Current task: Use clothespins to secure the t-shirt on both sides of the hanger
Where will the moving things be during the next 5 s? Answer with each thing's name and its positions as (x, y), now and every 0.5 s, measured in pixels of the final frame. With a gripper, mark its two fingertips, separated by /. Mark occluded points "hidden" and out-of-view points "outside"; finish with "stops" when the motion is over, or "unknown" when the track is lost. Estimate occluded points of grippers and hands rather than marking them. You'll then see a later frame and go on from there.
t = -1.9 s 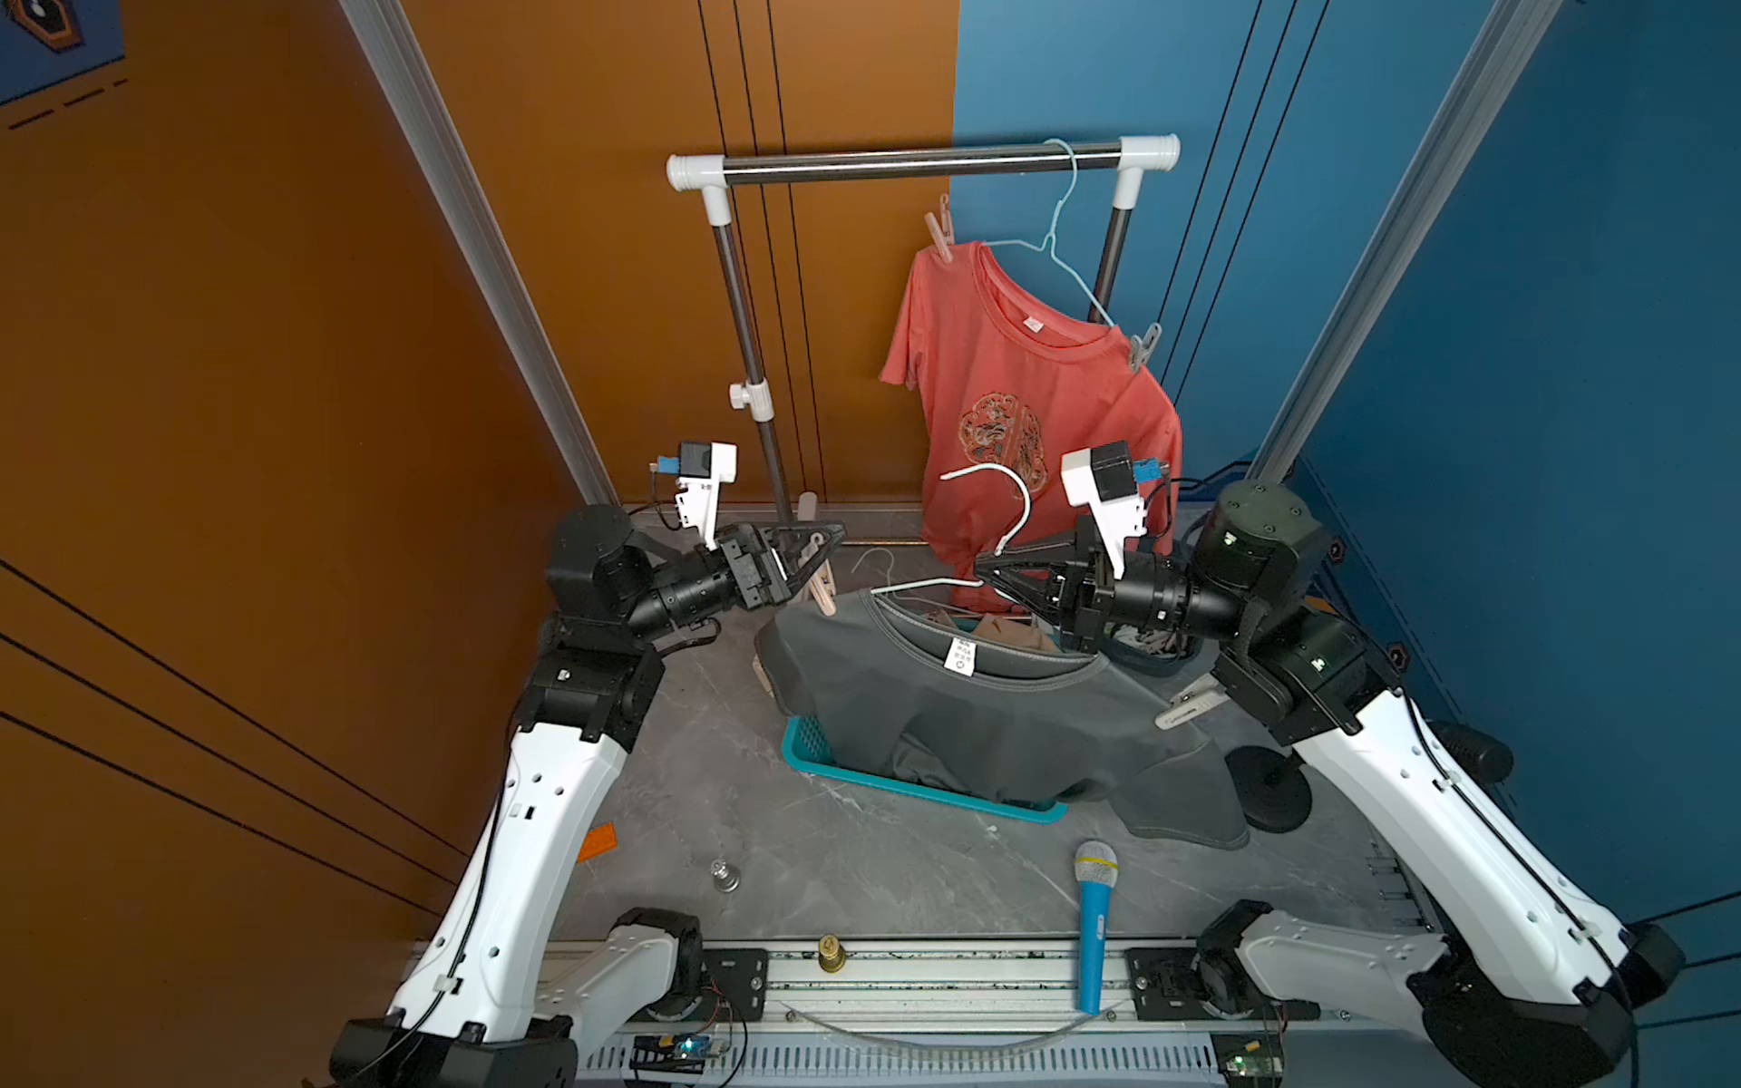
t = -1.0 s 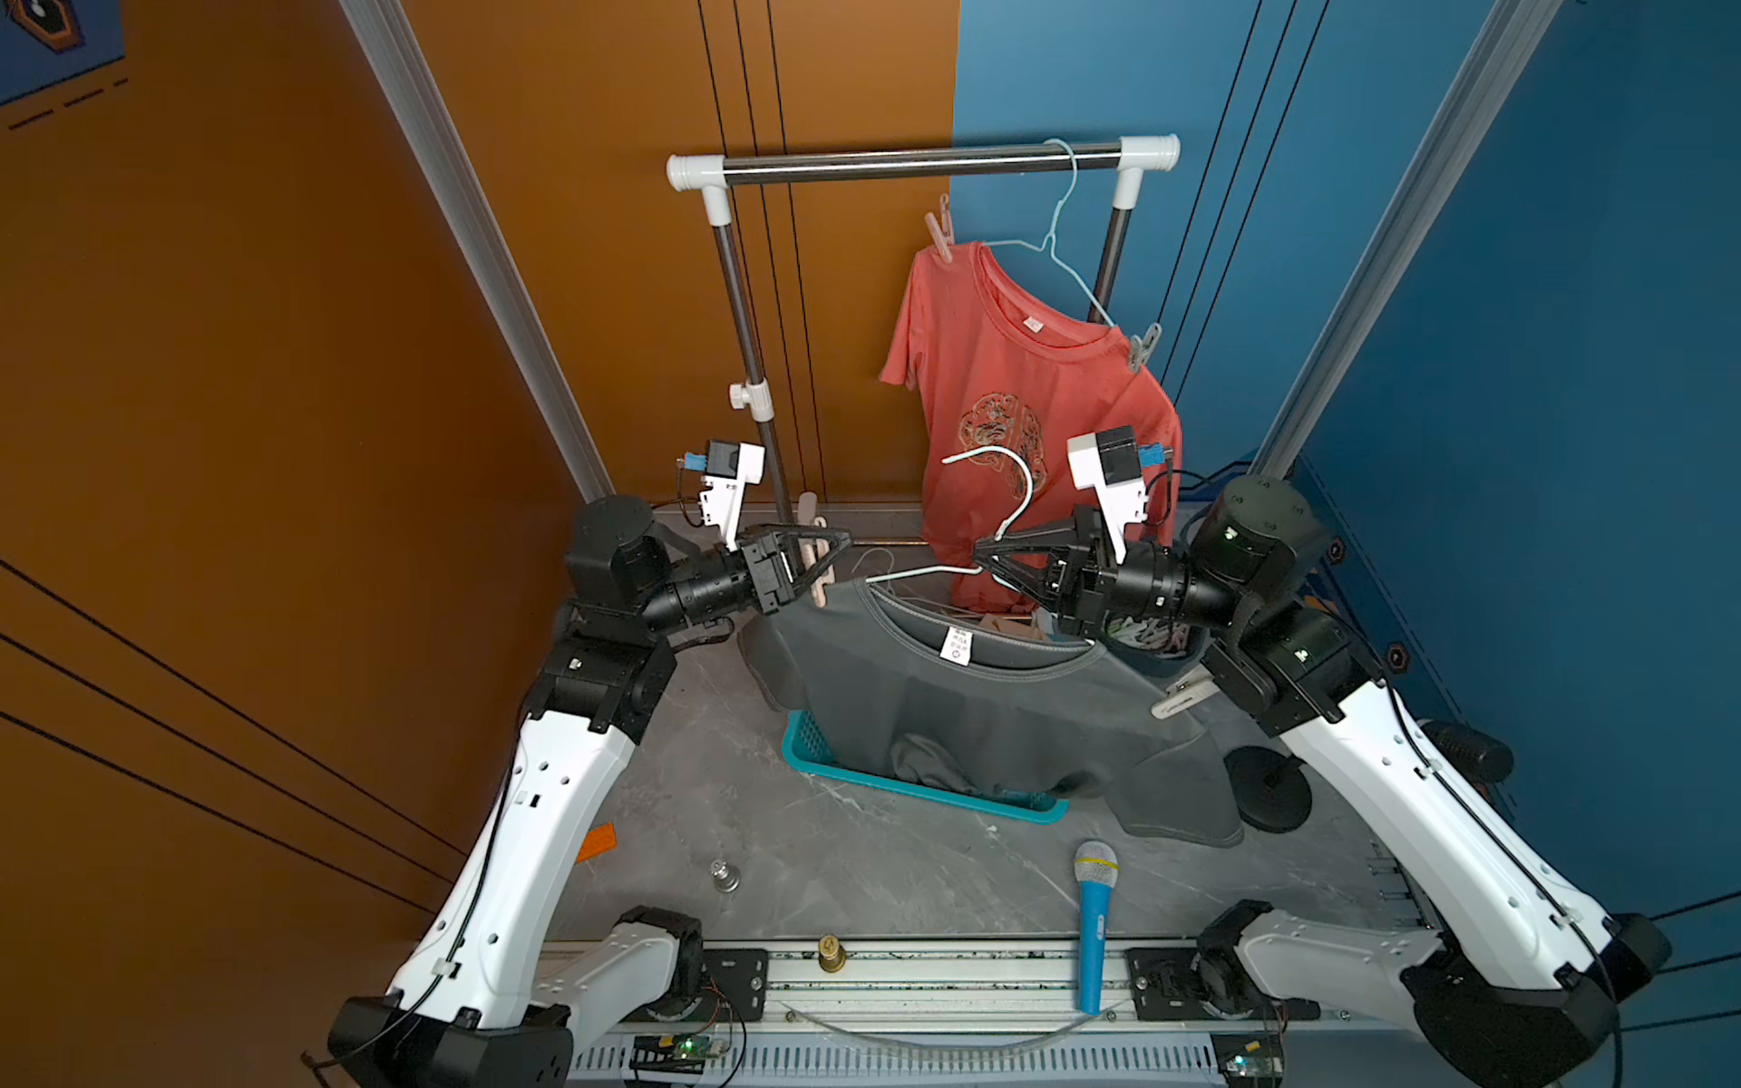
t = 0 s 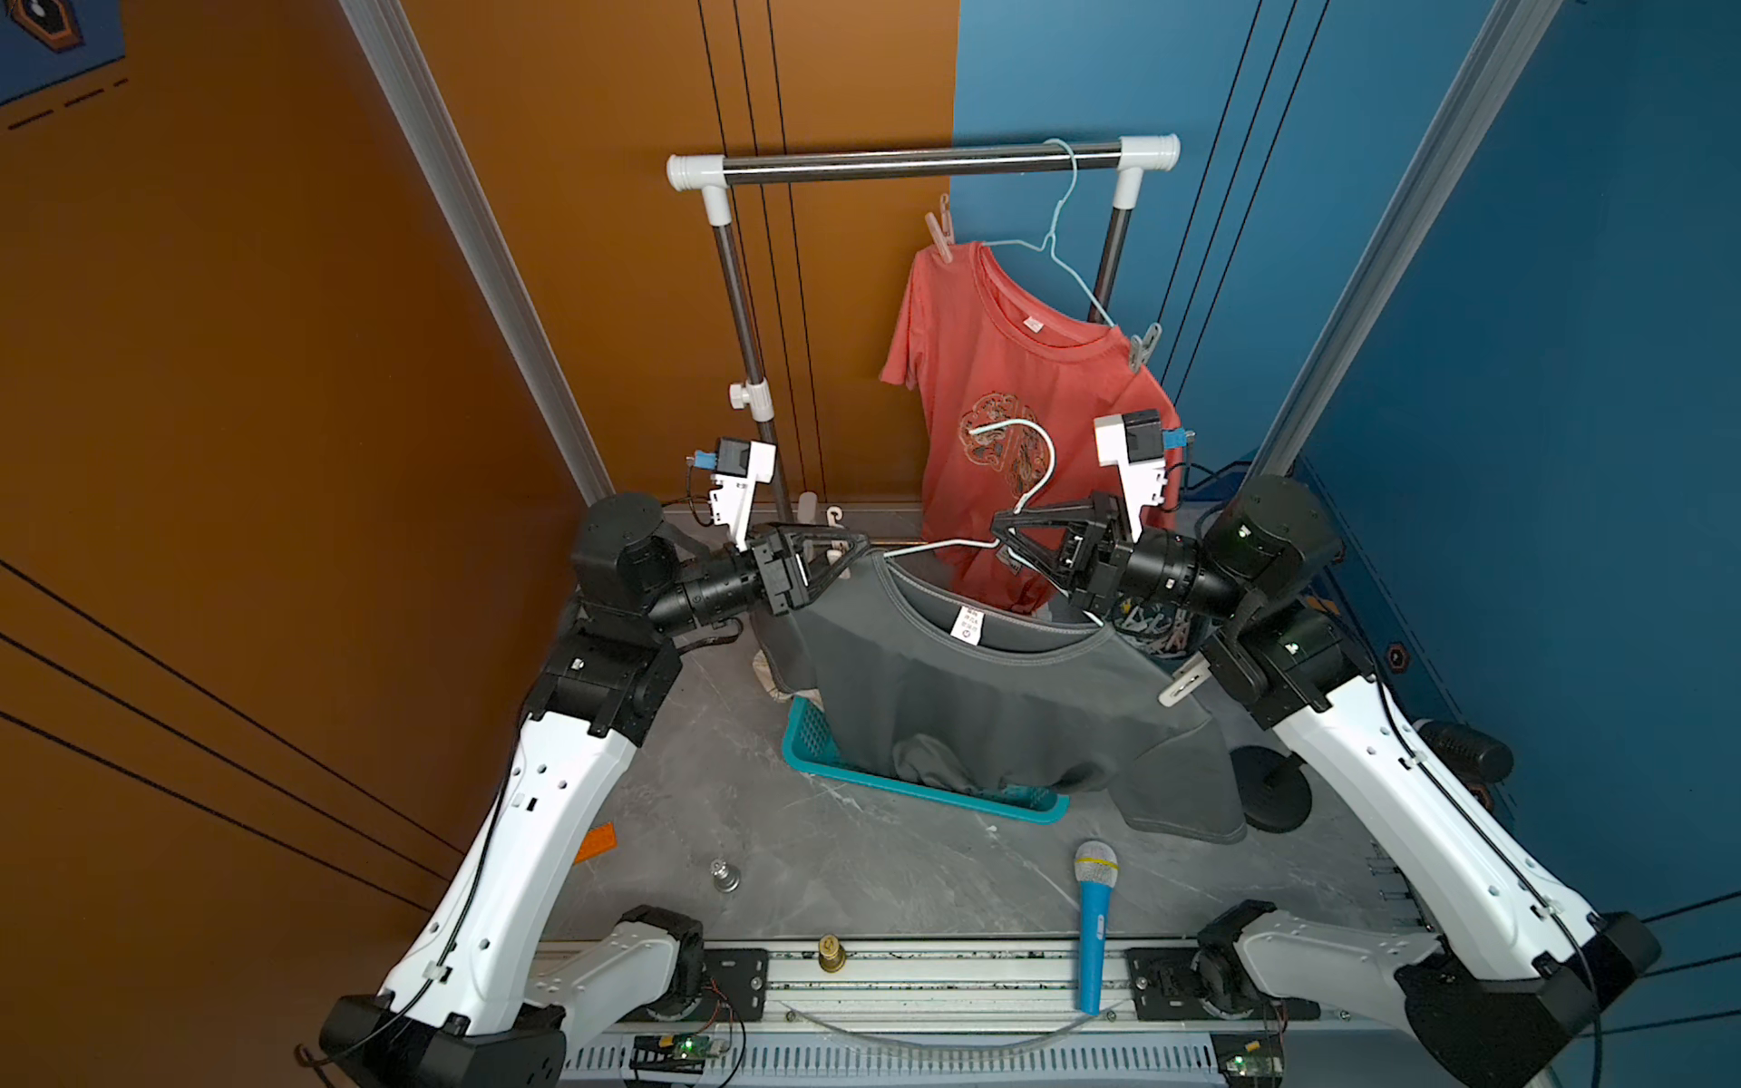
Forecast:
gray t-shirt: (996, 691) (988, 697) (980, 702) (969, 704) (969, 688) (960, 680) stops
pink clothespin: (835, 544) (824, 556) (813, 569) (805, 579) (802, 571) (797, 558) (797, 563) (802, 566) (805, 563) (805, 560) (808, 533)
off-white clothespin: (1189, 677) (1183, 678) (1177, 680) (1181, 680) (1200, 650) (1183, 634) (1183, 634) (1183, 634) (1183, 629) (1189, 623) (1178, 634)
robot's left gripper: (853, 537)/(867, 541) (851, 534)/(859, 537) (850, 534)/(857, 536) (844, 525)/(866, 545) (818, 512)/(830, 535) (826, 532)/(831, 554) (837, 543)/(839, 550) (843, 546)/(845, 551) (844, 543)/(847, 548) (838, 535)/(854, 551) (741, 489)/(778, 496)
robot's right gripper: (993, 523)/(993, 521) (995, 520)/(994, 519) (978, 537)/(978, 536) (968, 543)/(968, 542) (983, 519)/(982, 517) (967, 506)/(966, 505) (967, 510)/(966, 509) (964, 513)/(963, 512) (964, 505)/(963, 504) stops

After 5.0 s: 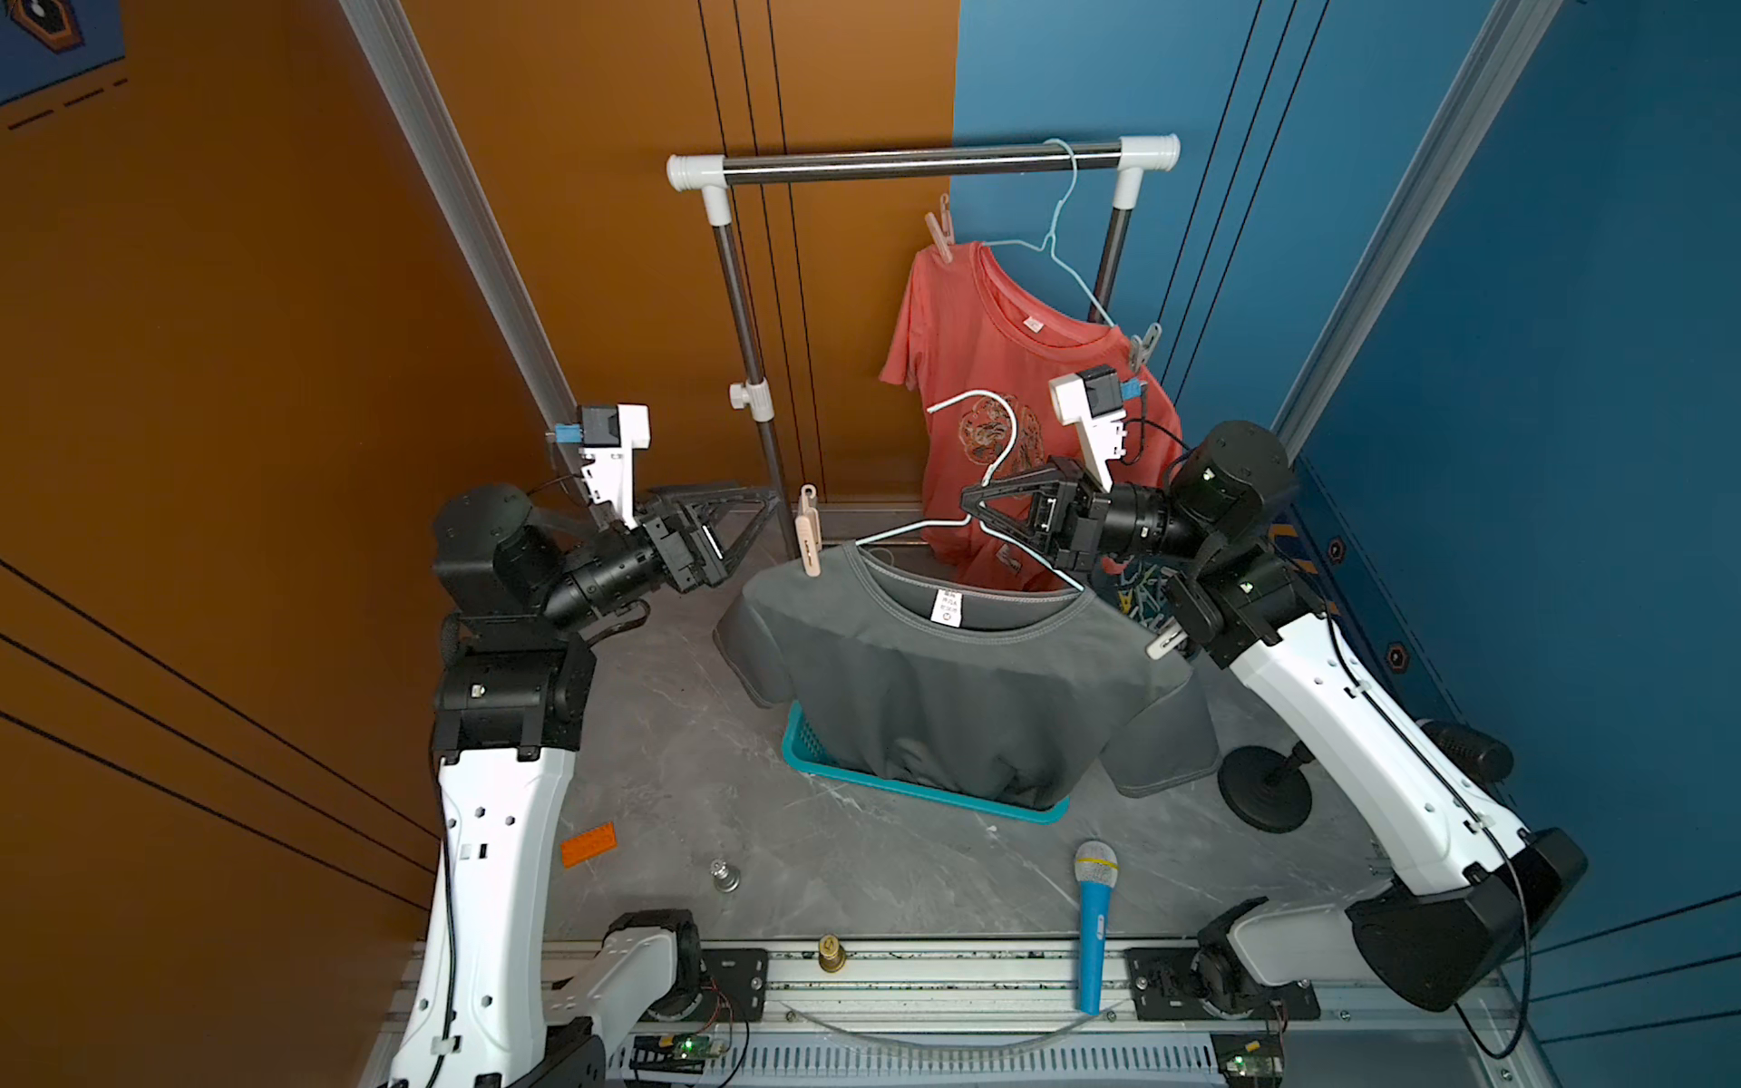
gray t-shirt: (963, 672) (970, 644) (977, 615) (967, 573) (946, 483) (952, 506) (969, 544) (996, 604) (985, 636) (980, 668) (976, 678)
white wire hanger: (974, 541) (985, 487) (997, 432) (985, 380) (988, 287) (964, 330) (977, 389) (974, 476) (969, 530) (966, 573) (962, 588)
pink clothespin: (808, 533) (862, 463) (917, 393) (932, 326) (935, 211) (905, 255) (887, 321) (830, 430) (811, 528) (792, 587) (782, 600)
off-white clothespin: (1178, 634) (1139, 593) (1101, 552) (1063, 509) (1032, 463) (1026, 498) (1088, 558) (1167, 615) (1189, 631) (1191, 649) (1184, 660)
robot's left gripper: (741, 489)/(778, 496) (709, 498)/(749, 490) (704, 496)/(746, 490) (708, 515)/(753, 517) (737, 535)/(778, 527) (823, 523)/(876, 523) (913, 524)/(969, 542) (853, 477)/(906, 501) (872, 481)/(940, 523) (923, 498)/(970, 541) (964, 510)/(984, 528)
robot's right gripper: (963, 499)/(963, 498) (975, 479)/(976, 478) (995, 379)/(997, 378) (980, 334)/(981, 333) (996, 231)/(998, 230) (962, 278)/(964, 277) (966, 340)/(968, 340) (958, 438)/(958, 436) (946, 498)/(946, 496) (938, 548)/(938, 546) (931, 563)/(931, 561)

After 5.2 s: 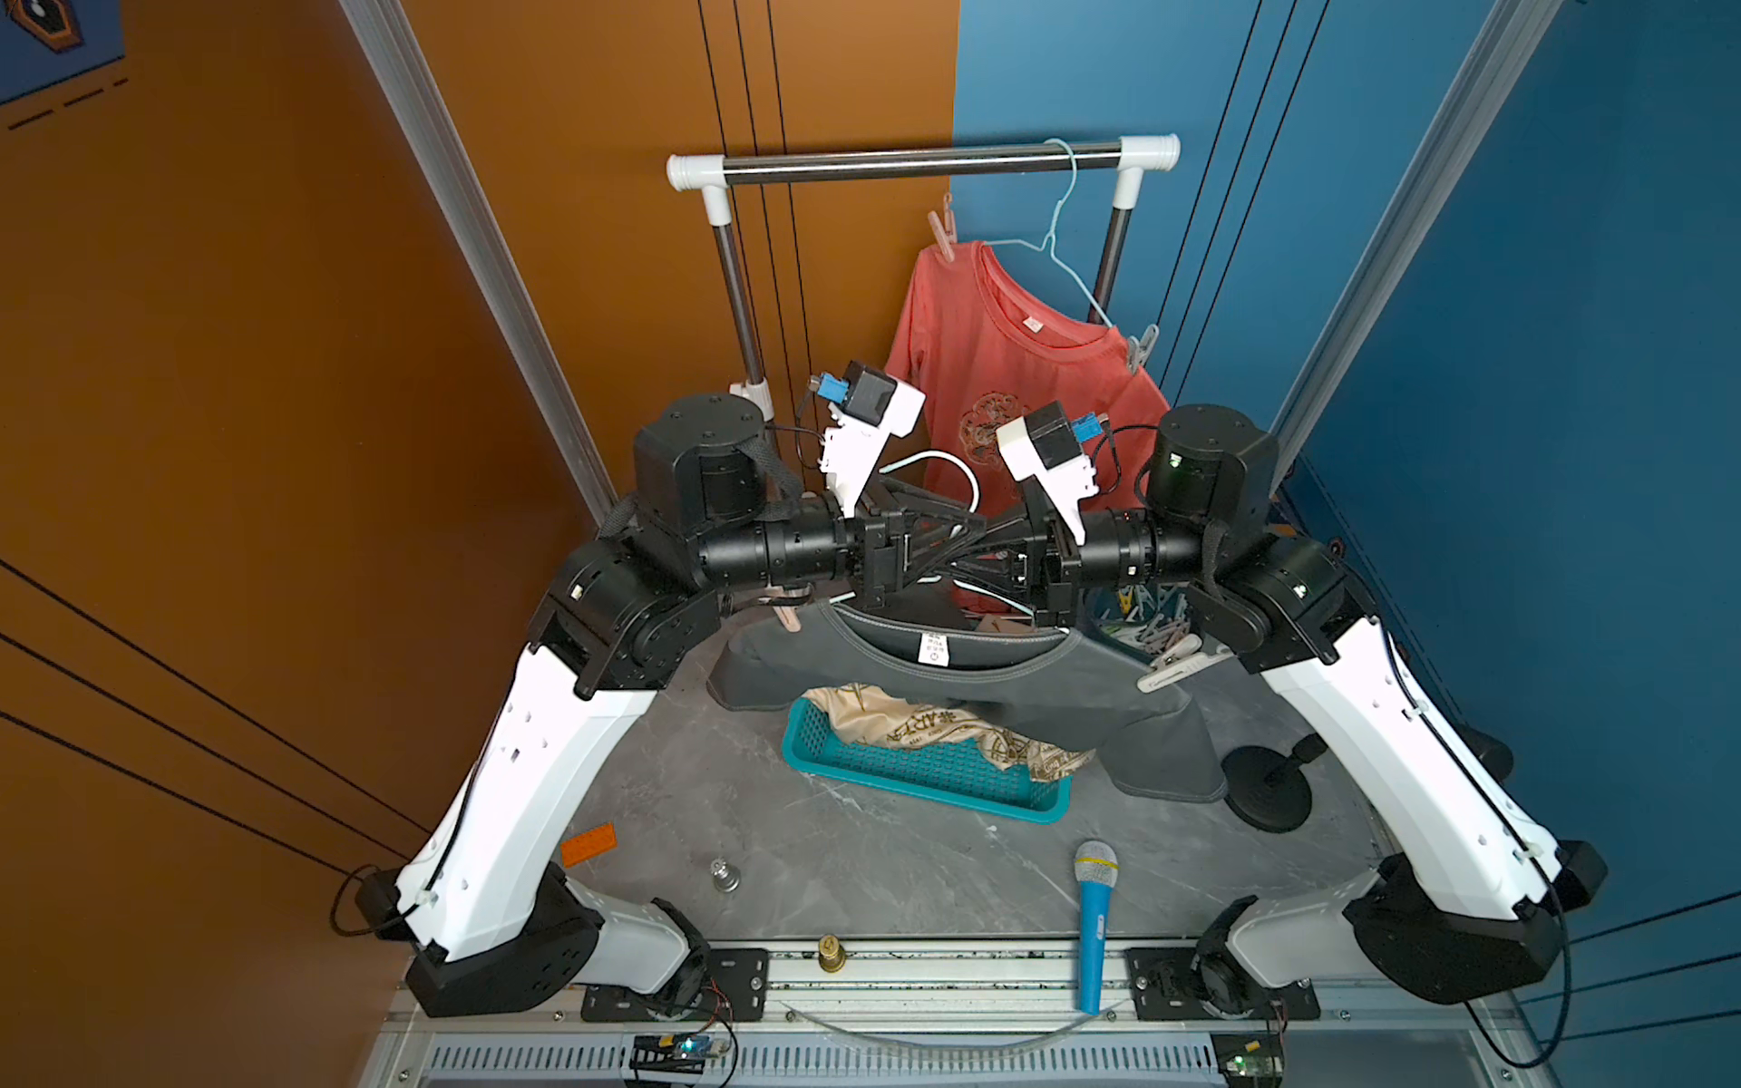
gray t-shirt: (974, 680) (969, 702) (955, 693) (944, 679) (939, 674) (940, 673) (940, 672) (939, 672) (925, 669) (927, 671) (958, 645)
white wire hanger: (960, 590) (947, 598) (916, 583) (898, 566) (896, 560) (897, 558) (897, 558) (895, 558) (889, 549) (896, 547) (940, 512)
pink clothespin: (778, 601) (775, 647) (751, 644) (738, 638) (736, 632) (738, 630) (739, 628) (737, 626) (729, 609) (740, 596) (808, 532)
off-white clothespin: (1181, 664) (1178, 647) (1154, 610) (1147, 586) (1142, 580) (1132, 573) (1122, 568) (1113, 568) (1118, 579) (1123, 591) (1137, 568)
robot's left gripper: (972, 515)/(982, 525) (968, 521)/(970, 523) (912, 505)/(913, 506) (900, 494)/(902, 495) (891, 487)/(893, 488) (892, 483)/(894, 484) (900, 482)/(901, 483) (893, 482)/(895, 482) (893, 473)/(894, 475) (903, 467)/(904, 468) (849, 422)/(900, 437)
robot's right gripper: (931, 564)/(931, 561) (928, 593)/(926, 555) (1010, 588)/(1036, 520) (1128, 619)/(1180, 561) (1093, 599)/(1129, 557) (1045, 581)/(1069, 538) (1000, 553)/(1031, 513) (1145, 556)/(1195, 528) (1100, 642)/(1108, 613) (1087, 648)/(1087, 647) (1099, 632)/(1100, 631)

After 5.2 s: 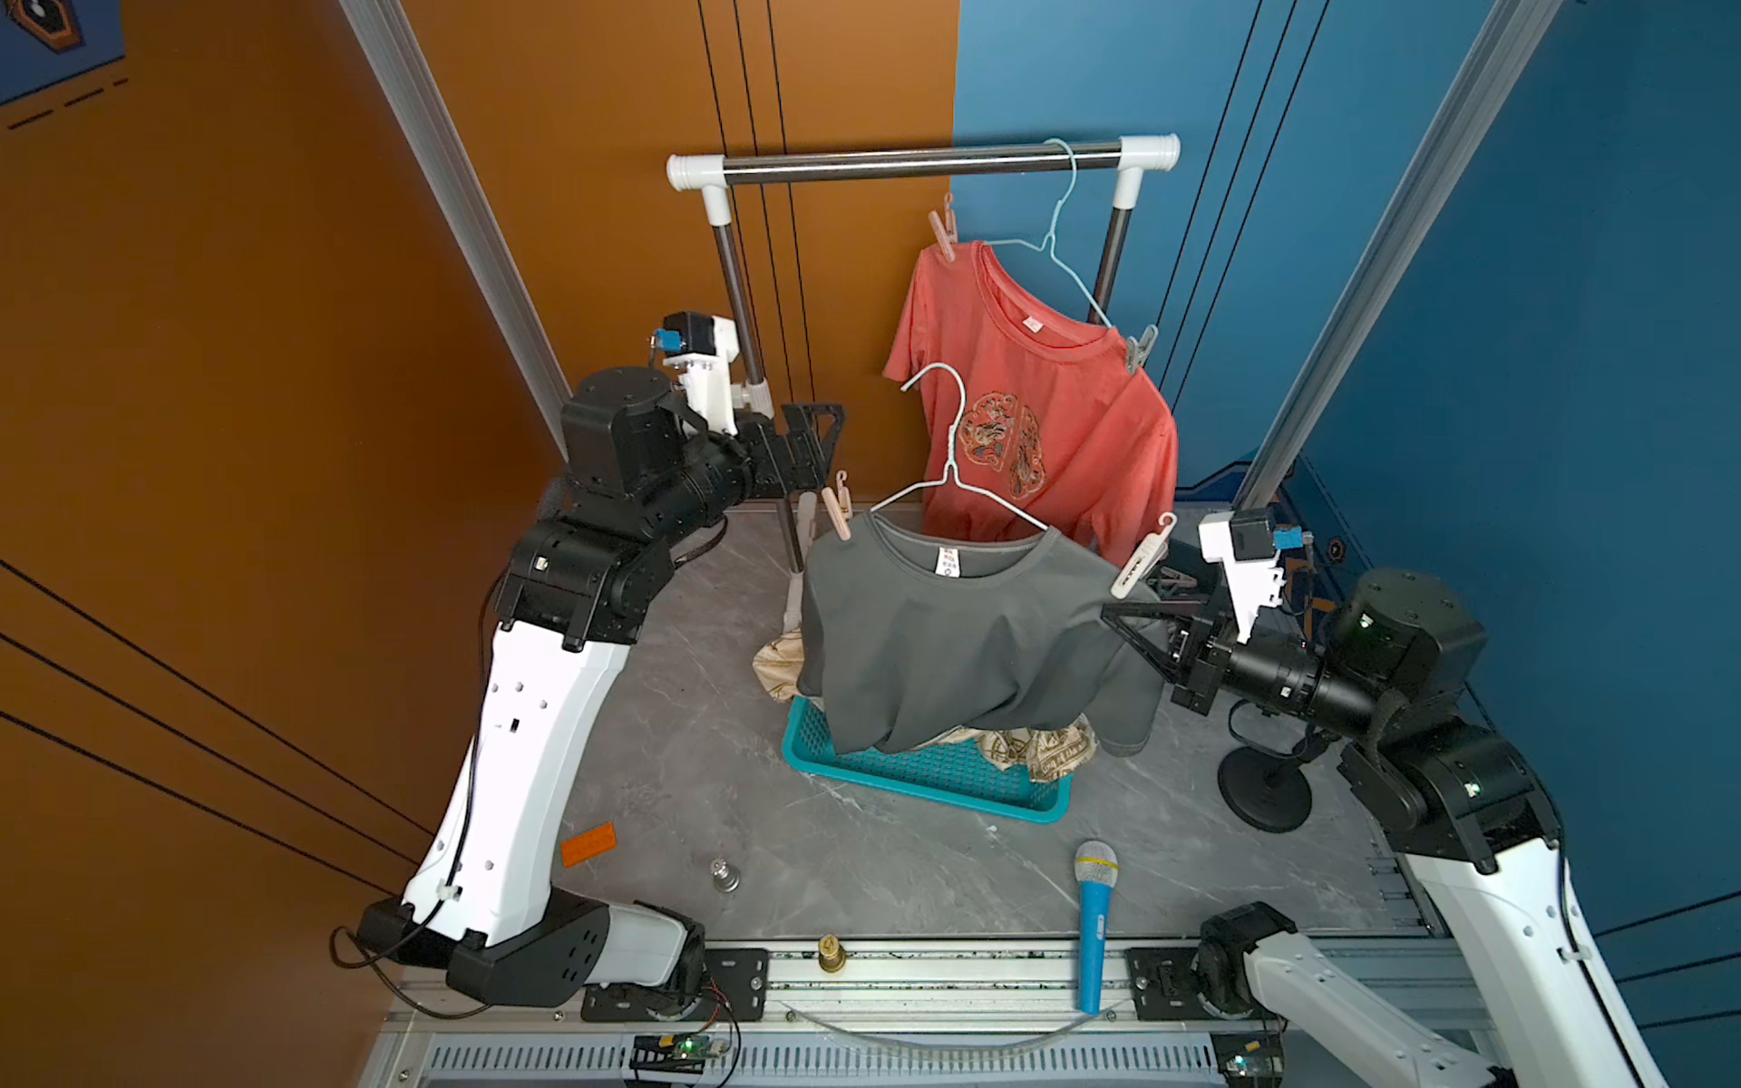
gray t-shirt: (971, 634) (972, 503) (954, 449) (937, 478) (939, 476) (936, 464) (928, 447) stops
white wire hanger: (958, 498) (972, 302) (951, 216) (924, 274) stops
pink clothespin: (835, 506) (864, 309) (853, 217) (825, 264) (817, 263) stops
off-white clothespin: (1142, 558) (1131, 388) (1093, 320) (1055, 371) stops
robot's left gripper: (766, 420)/(840, 412) (658, 477)/(744, 455) (685, 521)/(766, 503) (754, 532)/(831, 522) (839, 561)/(910, 559) (891, 570)/(954, 562) (904, 533)/(960, 521) (900, 468)/(954, 453) (908, 497)/(958, 480) (905, 516)/(970, 516) (812, 648)/(879, 649)
robot's right gripper: (1104, 609)/(1105, 608) (1079, 406)/(1080, 406) (1049, 365)/(1051, 364) (1016, 439)/(1059, 427) (1133, 526)/(1187, 514) (1150, 561)/(1204, 557) (1151, 569)/(1206, 566) (1134, 570)/(1187, 568) (1064, 593)/(1099, 586) (956, 706)/(988, 688) (976, 718)/(1018, 701)

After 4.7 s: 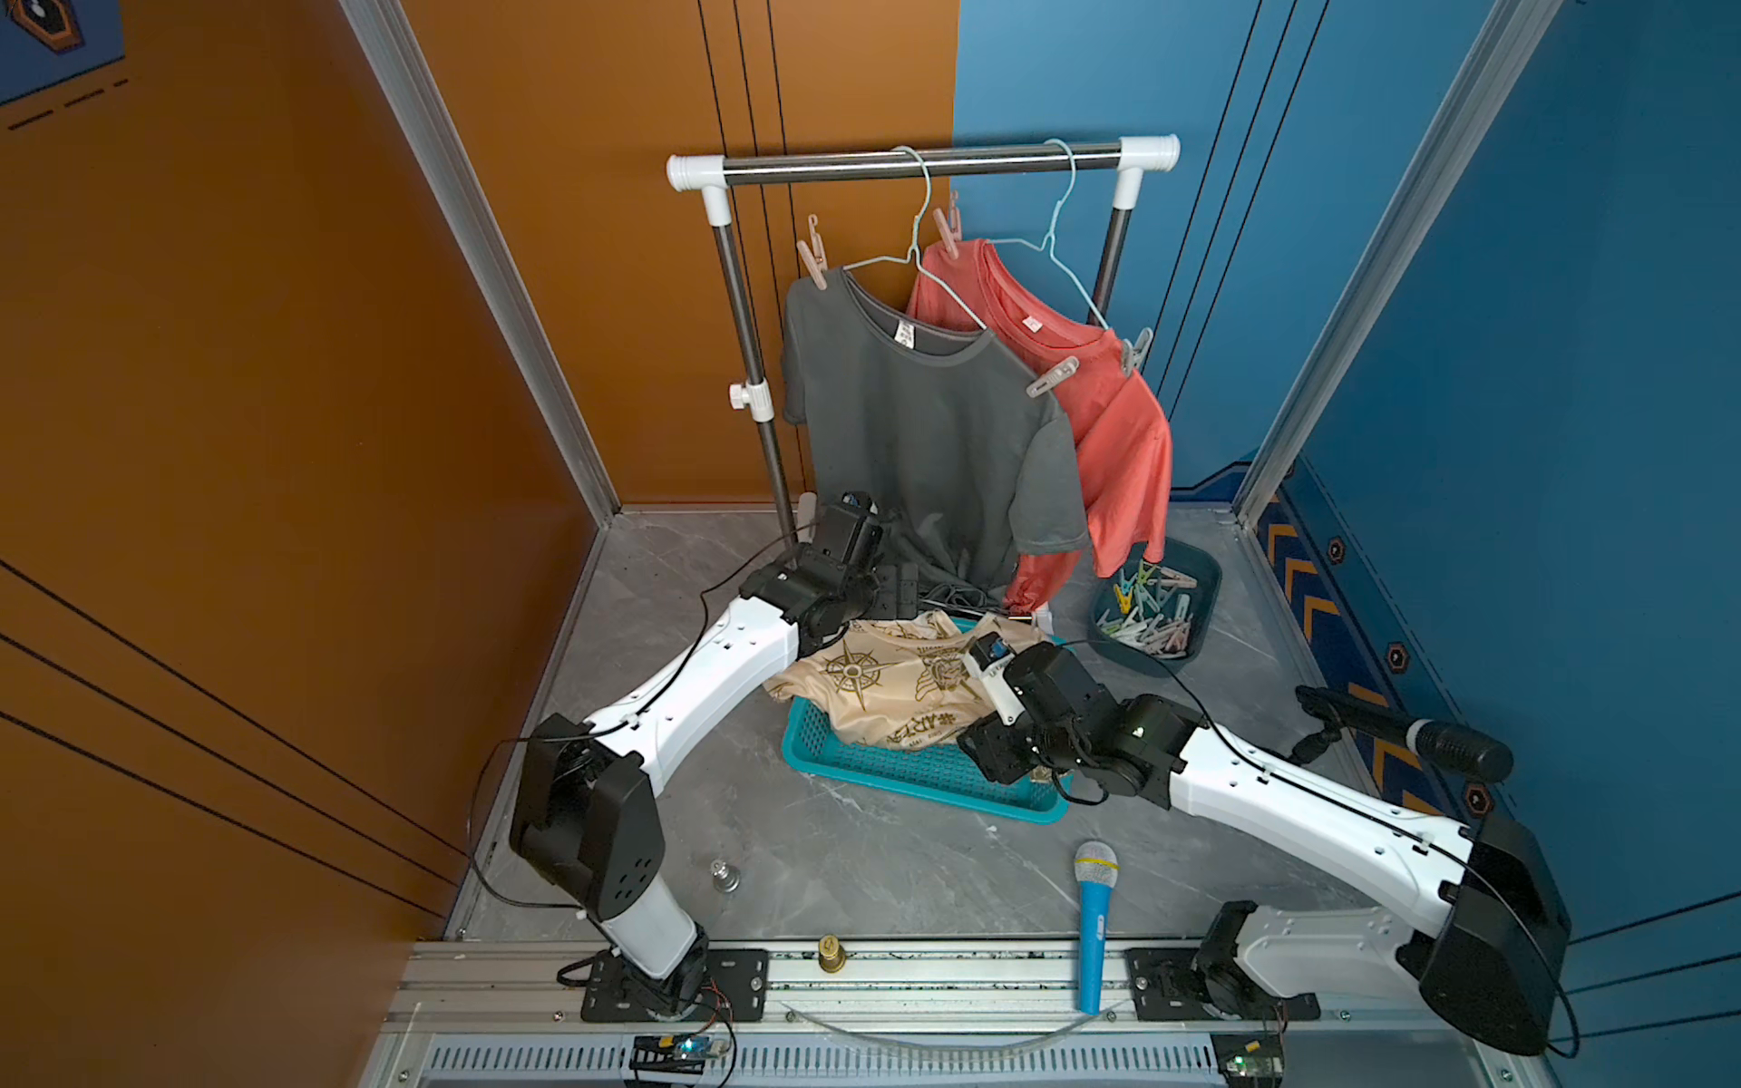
robot's left gripper: (847, 584)/(913, 585) (795, 684)/(863, 683) (791, 733)/(862, 734) (786, 768)/(854, 765) (787, 769)/(856, 766) (786, 774)/(856, 772) (769, 783)/(840, 778) (765, 763)/(840, 758) (760, 668)/(839, 667) (800, 625)/(873, 623) (841, 604)/(900, 602)
robot's right gripper: (960, 742)/(993, 723) (969, 673)/(1011, 660) (929, 606)/(966, 599) (925, 604)/(953, 598) (926, 576)/(928, 576) (943, 493)/(944, 493) (954, 460)/(955, 460) (909, 544)/(936, 537) (975, 570)/(1001, 564) (1046, 643)/(1080, 636) (1096, 638)/(1131, 637)

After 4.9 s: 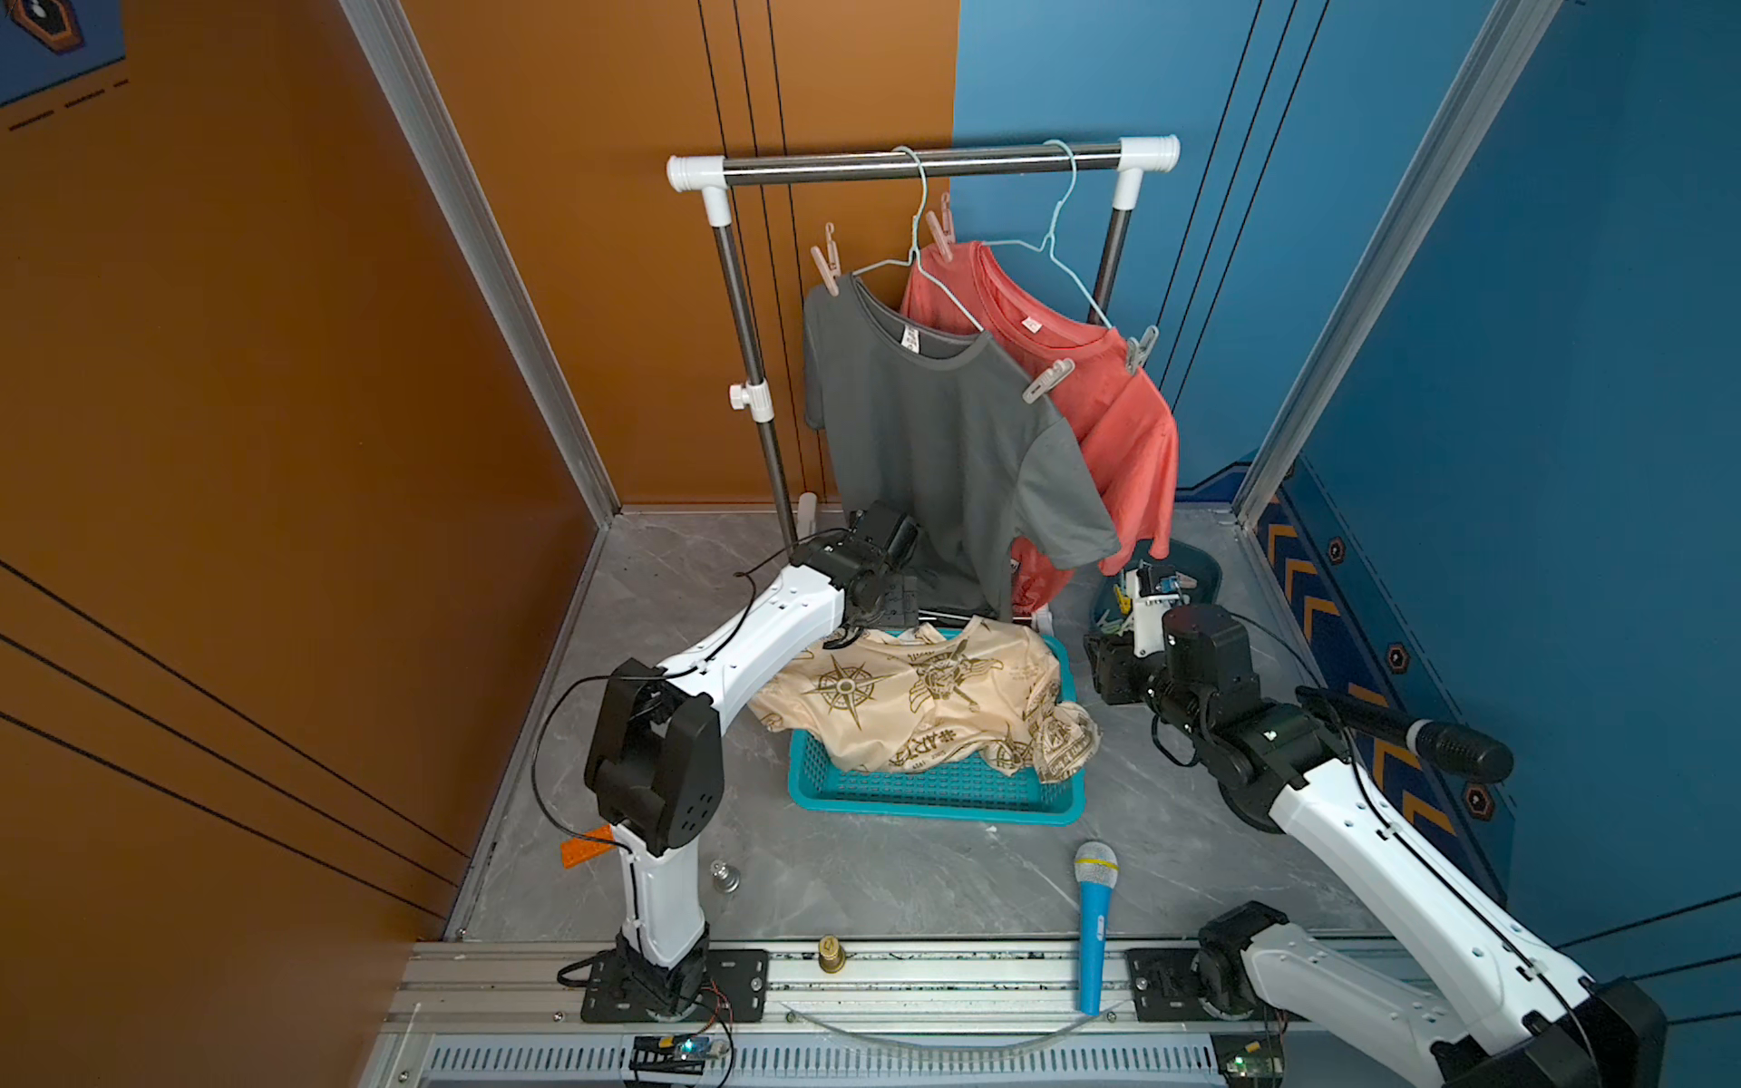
beige printed t-shirt: (928, 696) (928, 696) (926, 697) (918, 698) (909, 699) (896, 688) (879, 669) (883, 669) (881, 675) stops
white wire hanger: (873, 615) (873, 615) (872, 613) (868, 605) (864, 596) (855, 577) (843, 549) (867, 549) stops
robot's left gripper: (835, 608)/(899, 606) (846, 593)/(899, 590) (873, 586)/(897, 584) (879, 589)/(884, 588) (861, 558)/(865, 558) (838, 547)/(841, 546) (832, 499)/(836, 499) (866, 486)/(869, 486) (878, 501)/(881, 502) stops
robot's right gripper: (1086, 640)/(1122, 637) (1112, 636)/(1147, 638) (1116, 636)/(1151, 639) (1116, 638)/(1151, 641) (1117, 637)/(1151, 641) (1124, 636)/(1158, 642) (1139, 645)/(1172, 656) (1150, 666)/(1178, 681) (1156, 605)/(1178, 616) (1153, 606)/(1175, 616) (1154, 614)/(1164, 619)

